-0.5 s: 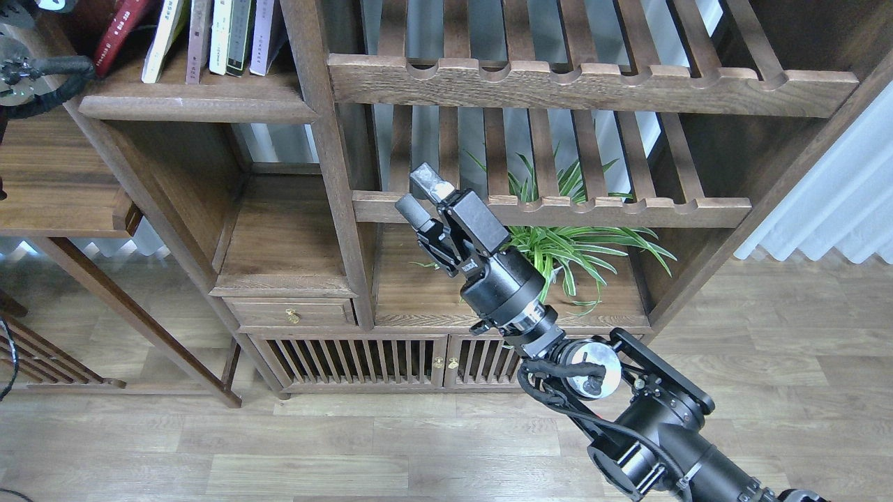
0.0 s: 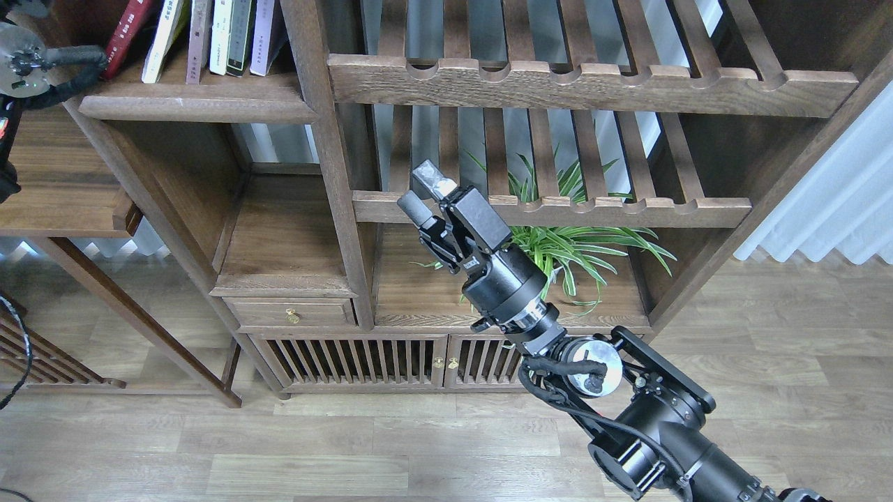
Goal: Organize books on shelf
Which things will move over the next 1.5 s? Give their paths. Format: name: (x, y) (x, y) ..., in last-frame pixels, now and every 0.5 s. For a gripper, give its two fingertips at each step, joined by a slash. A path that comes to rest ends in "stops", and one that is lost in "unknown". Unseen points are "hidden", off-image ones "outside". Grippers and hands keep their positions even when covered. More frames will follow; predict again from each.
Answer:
robot's right gripper: (433, 157)/(374, 206) (433, 151)/(374, 200) (424, 138)/(365, 189) (435, 127)/(374, 177)

